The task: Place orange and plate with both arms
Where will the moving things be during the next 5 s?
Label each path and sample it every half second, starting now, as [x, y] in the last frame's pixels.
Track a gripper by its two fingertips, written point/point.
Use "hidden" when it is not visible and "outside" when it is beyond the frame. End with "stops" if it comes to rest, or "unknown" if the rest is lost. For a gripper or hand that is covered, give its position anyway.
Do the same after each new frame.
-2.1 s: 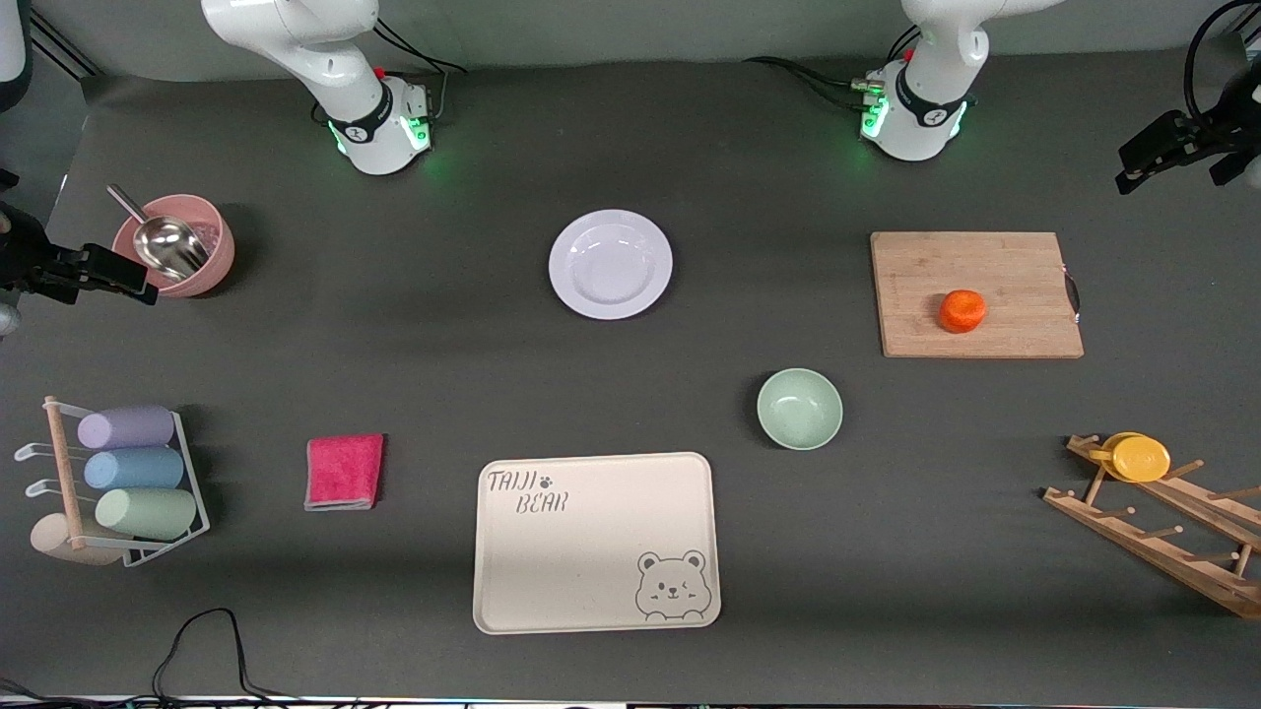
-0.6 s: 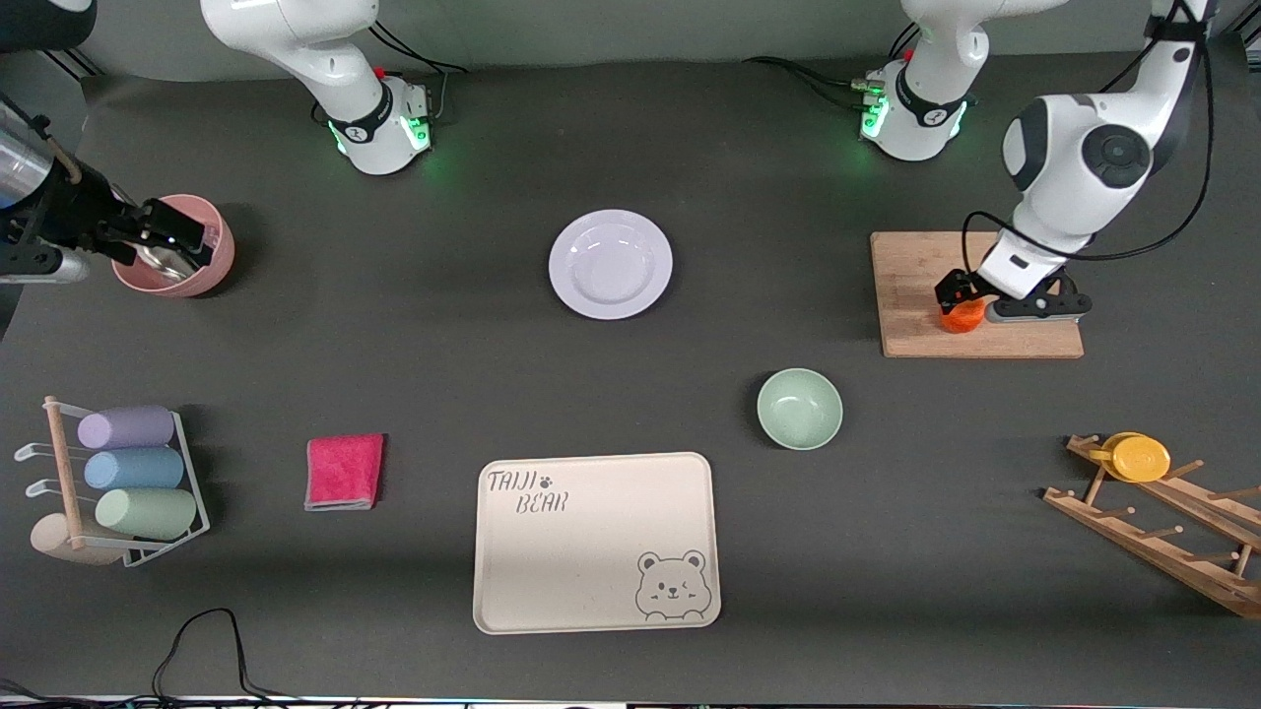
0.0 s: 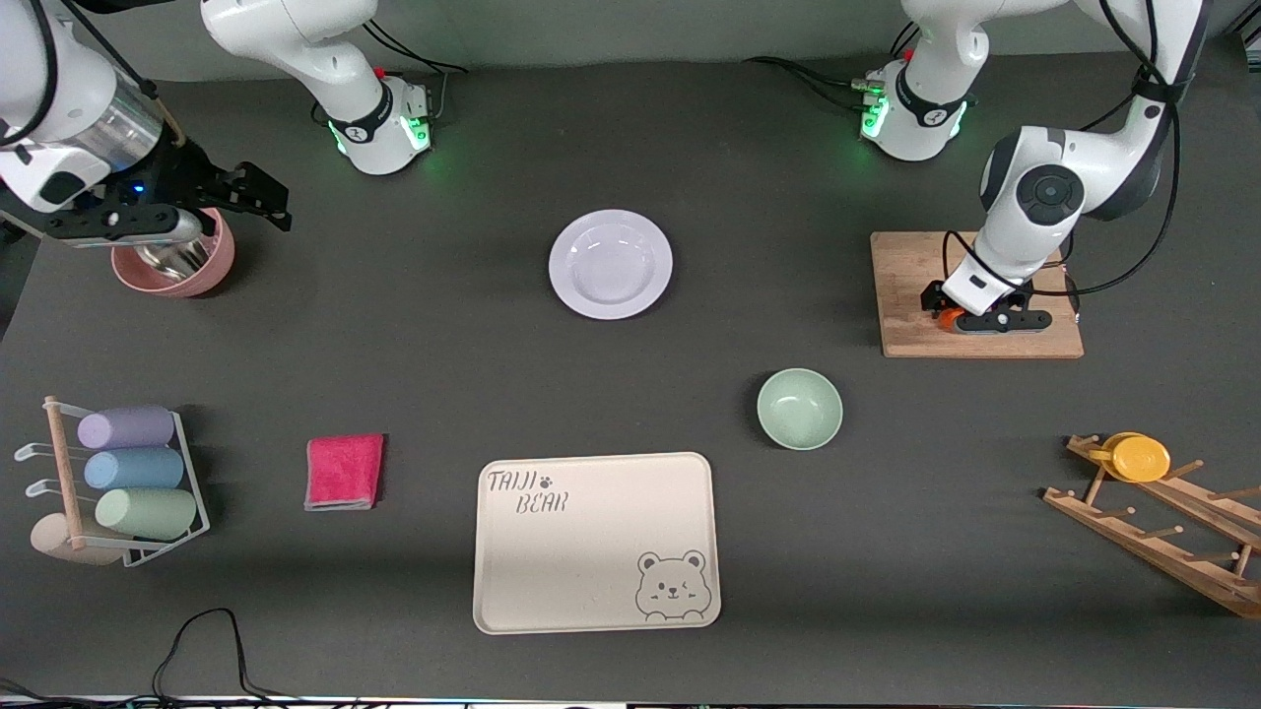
orange: [962, 309] [962, 309] [948, 306] [933, 304] [763, 242] [659, 220] [624, 249] [619, 261] stops
robot's left gripper: [937, 313]/[992, 311] [938, 312]/[992, 309] [942, 317]/[982, 313] [926, 308]/[967, 300] [736, 247]/[775, 234] [615, 220]/[651, 204] [611, 260]/[643, 243] [605, 261]/[649, 239] [625, 276]/[669, 250] [749, 305]/[808, 282] [960, 305]/[1033, 295]
robot's right gripper: [217, 230]/[287, 225] [259, 225]/[323, 216] [318, 232]/[365, 222] [381, 265]/[407, 248] [440, 283]/[450, 260] [458, 287]/[457, 265] [467, 290]/[463, 266] [470, 292]/[465, 268] [474, 289]/[469, 268] [482, 287]/[481, 269] [504, 284]/[504, 275]

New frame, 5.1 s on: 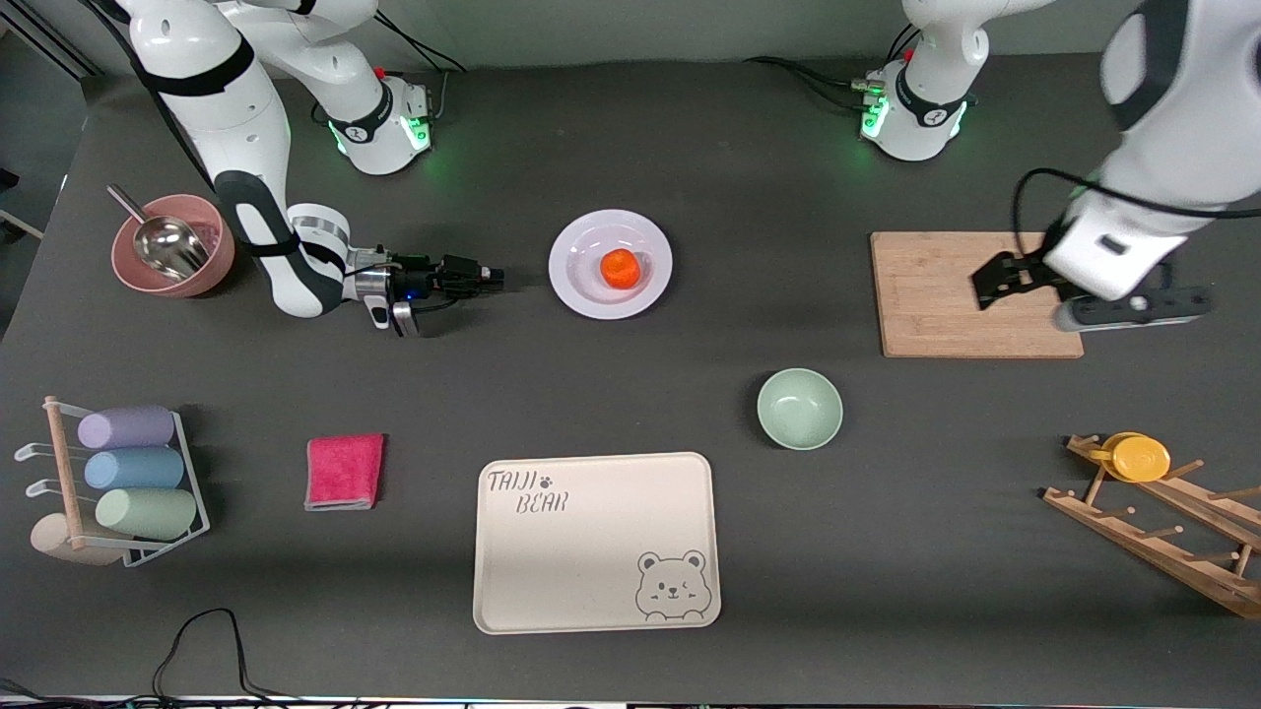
orange: [621, 268] [621, 268] [621, 268] [621, 268] [623, 268] [627, 269] [630, 274] [632, 281] [629, 274] [612, 268] [582, 351]
pale lavender plate: [611, 264] [611, 264] [611, 264] [611, 264] [611, 264] [612, 264] [615, 268] [618, 275] [613, 270] [597, 264] [568, 339]
robot's left gripper: [982, 303]/[1056, 295] [1063, 275]/[1138, 269] [1067, 260]/[1141, 252] [1107, 245]/[1182, 234] [1084, 242]/[1161, 232] [1082, 241]/[1159, 231] [1084, 241]/[1161, 232] [1081, 242]/[1158, 232] [1080, 245]/[1156, 236] stops
robot's right gripper: [504, 284]/[504, 276] [529, 284]/[531, 276] [543, 284]/[546, 276] [551, 283]/[554, 275] [560, 278]/[563, 270] [562, 275]/[563, 273] [563, 275]/[563, 274] [566, 286]/[567, 285] [562, 277]/[562, 276] [542, 270]/[542, 269] [507, 344]/[507, 343]

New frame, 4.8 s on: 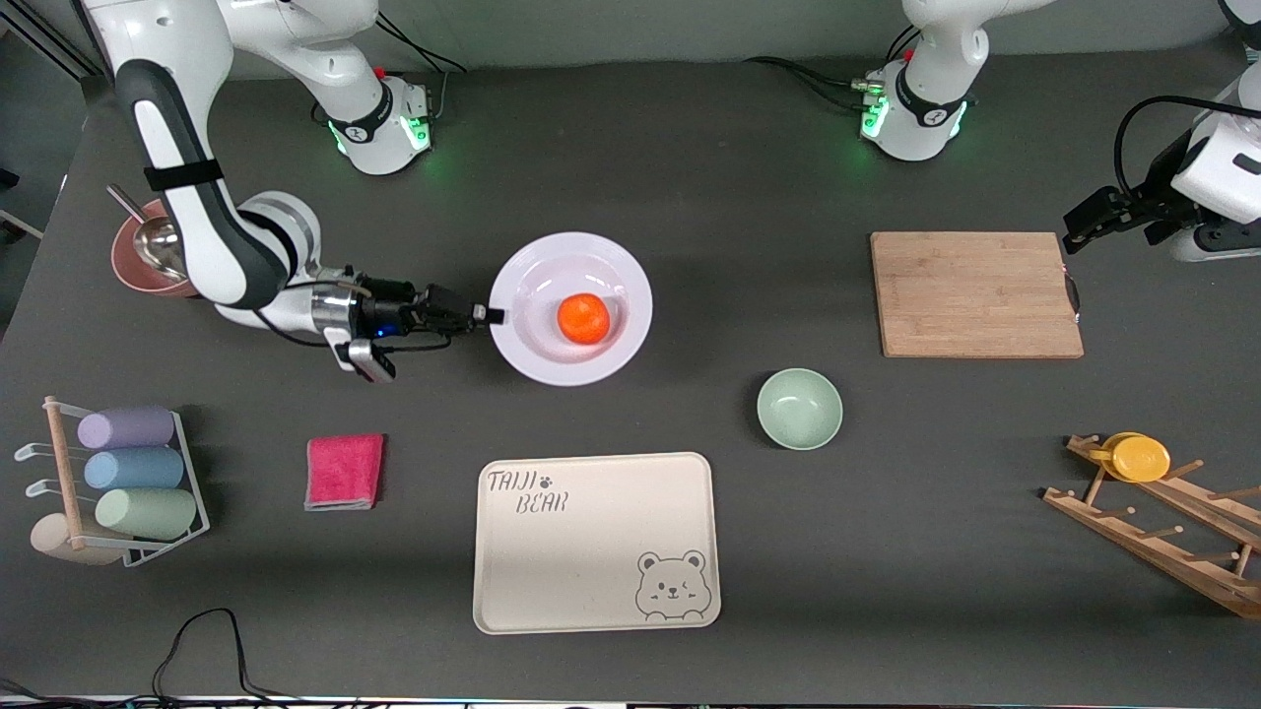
orange: [583, 317] [579, 426] [587, 543] [596, 548] [604, 539] [605, 538] [599, 553] stops
pale lavender plate: [569, 307] [566, 411] [575, 520] [584, 527] [588, 524] [585, 526] [581, 539] stops
robot's left gripper: [1071, 247]/[1147, 238] [1062, 250]/[1135, 239] [1053, 258]/[1124, 247] [1047, 261]/[1117, 251] stops
robot's right gripper: [507, 318]/[507, 317] [497, 424]/[497, 424] [504, 525]/[503, 525] [518, 538]/[518, 538] [528, 529]/[529, 529] [527, 531]/[528, 531] [523, 541]/[523, 540] [525, 540]/[525, 540] [525, 543]/[526, 539] [511, 545]/[514, 541] [492, 541]/[495, 537]

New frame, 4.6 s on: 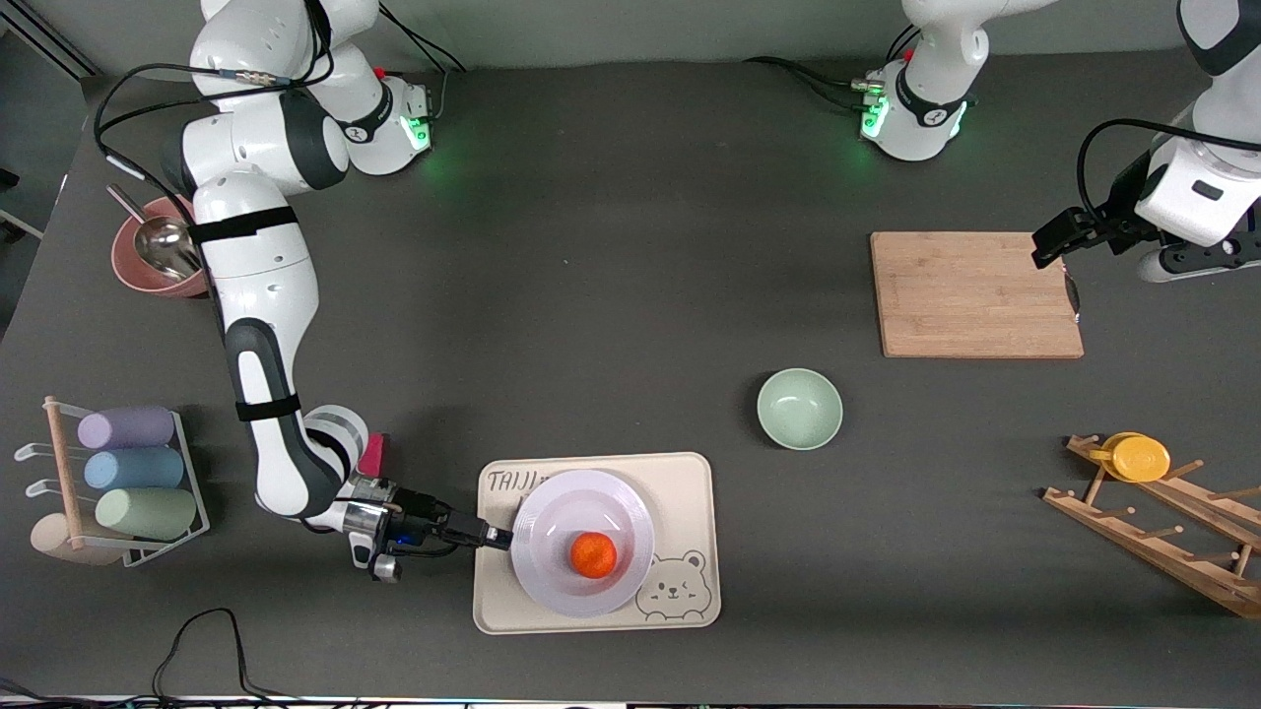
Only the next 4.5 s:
robot's right gripper: [510, 545]/[512, 540] [489, 541]/[492, 537] [462, 527]/[465, 525] [380, 453]/[389, 450] [239, 369]/[278, 356] [144, 327]/[203, 321] [81, 306]/[153, 302] [78, 332]/[152, 330] stops

